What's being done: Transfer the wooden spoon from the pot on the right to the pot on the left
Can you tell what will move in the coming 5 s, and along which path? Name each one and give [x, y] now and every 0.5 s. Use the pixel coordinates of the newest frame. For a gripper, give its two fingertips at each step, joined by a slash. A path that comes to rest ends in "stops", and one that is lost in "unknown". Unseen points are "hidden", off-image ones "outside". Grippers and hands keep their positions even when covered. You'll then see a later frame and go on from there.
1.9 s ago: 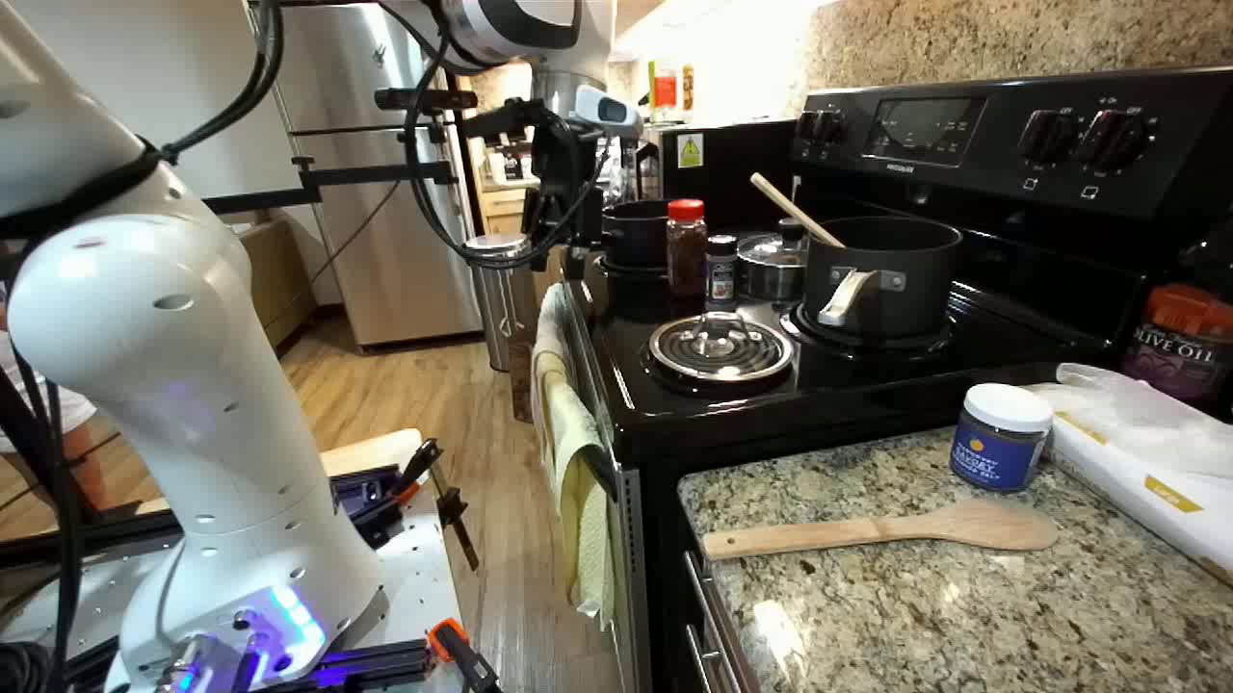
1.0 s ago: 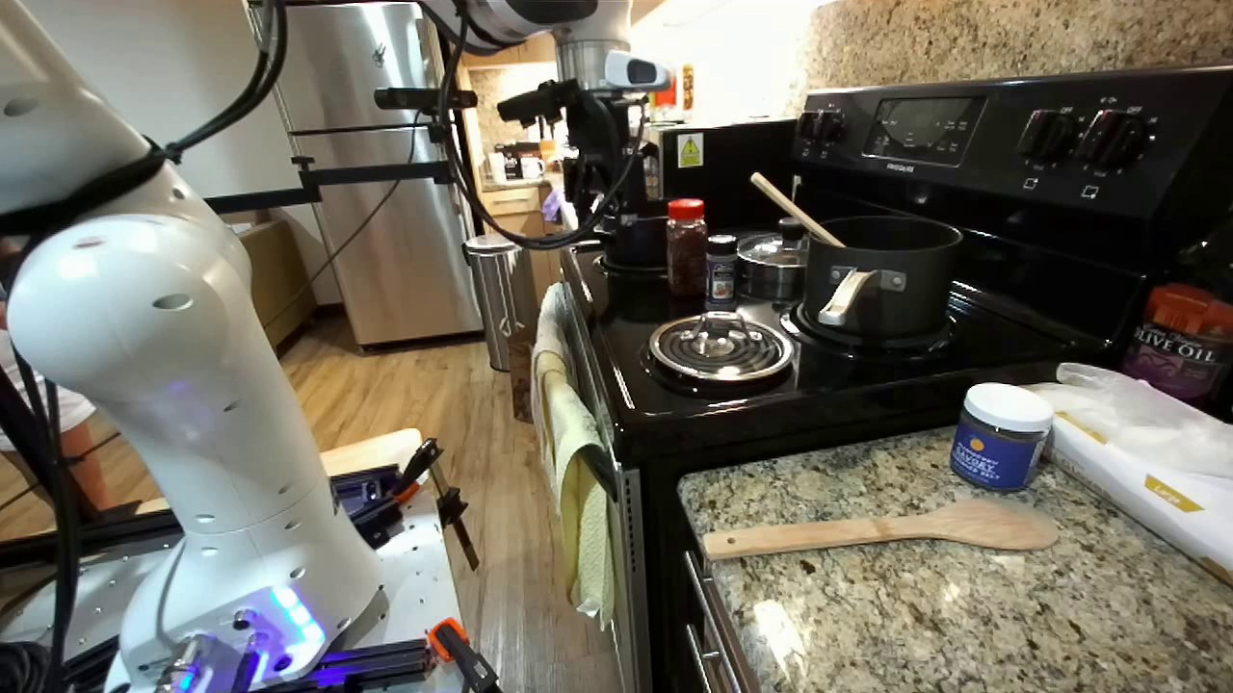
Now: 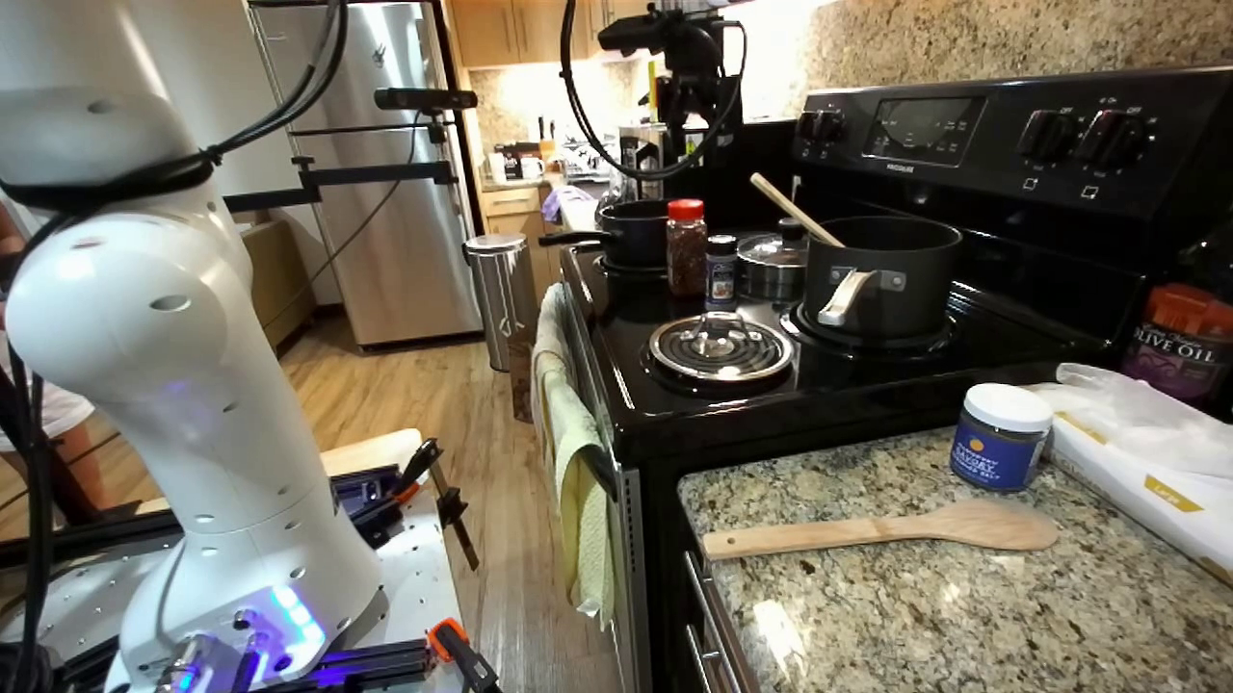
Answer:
wooden spoon: [836, 243] [836, 243] [836, 243] [836, 243] [836, 243] [836, 243] [837, 242] [840, 241] [841, 236] [827, 212] [788, 168]
gripper: [719, 164]/[681, 157] [684, 165]/[668, 161] [670, 159]/[667, 158] [682, 153]/[680, 145] [717, 153]/[724, 136] [737, 181]/[748, 163] [761, 197]/[771, 179] [766, 197]/[773, 186] [763, 193]/[767, 188] [754, 161]/[757, 156] [707, 94]/[707, 93]

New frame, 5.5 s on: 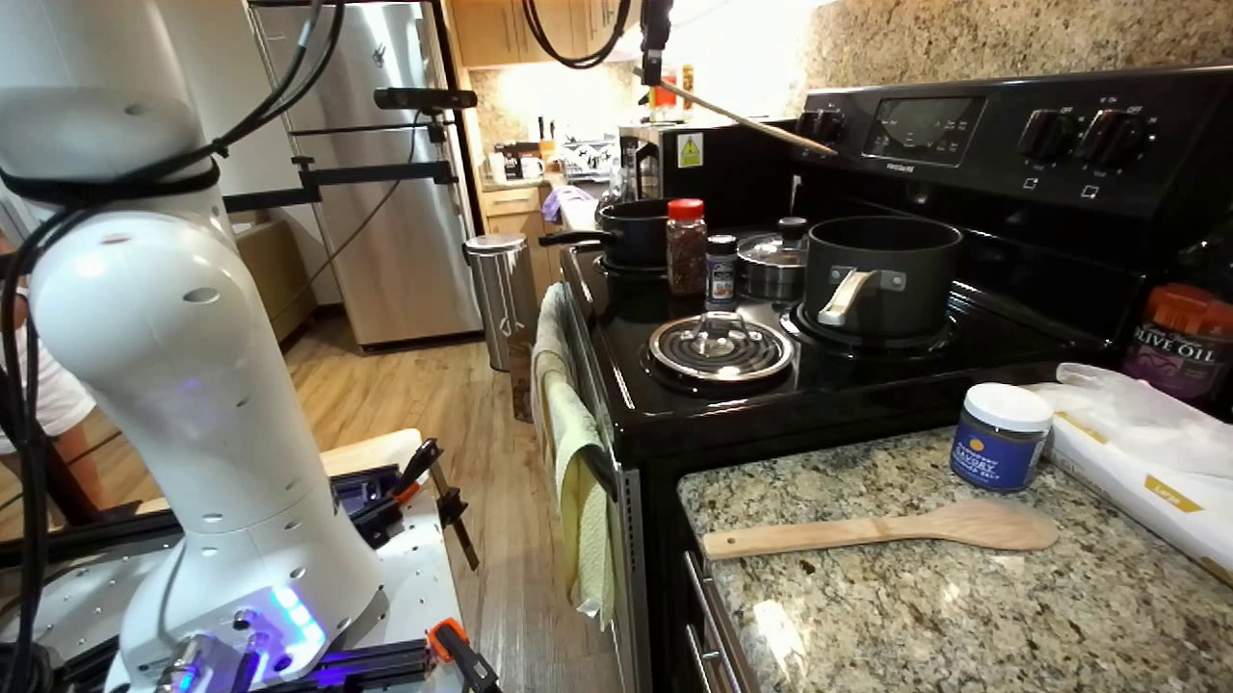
wooden spoon: [746, 121] [710, 128] [660, 136] [615, 144] [620, 143] [616, 165] [618, 185] [626, 201] [631, 210] stops
gripper: [652, 86]/[650, 87] [642, 88]/[639, 89] [580, 101]/[573, 102] [547, 122]/[537, 122] [567, 124]/[555, 125] [593, 141]/[578, 142] [605, 175]/[589, 177] [614, 175]/[598, 177] [621, 189]/[606, 191] [629, 184]/[606, 187] [643, 166]/[598, 174]

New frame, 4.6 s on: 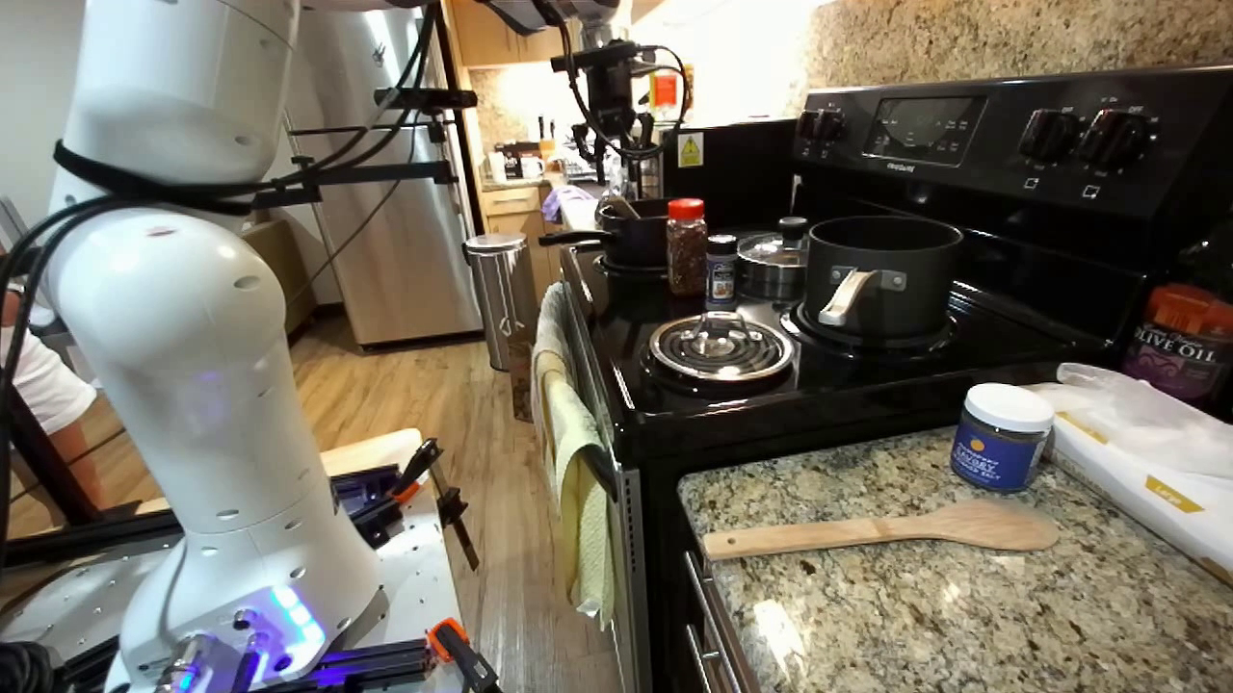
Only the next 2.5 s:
gripper: [632, 181]/[604, 185] [645, 158]/[597, 166] [665, 85]/[617, 102] [678, 83]/[630, 99] [647, 104]/[607, 114] [601, 121]/[581, 121]

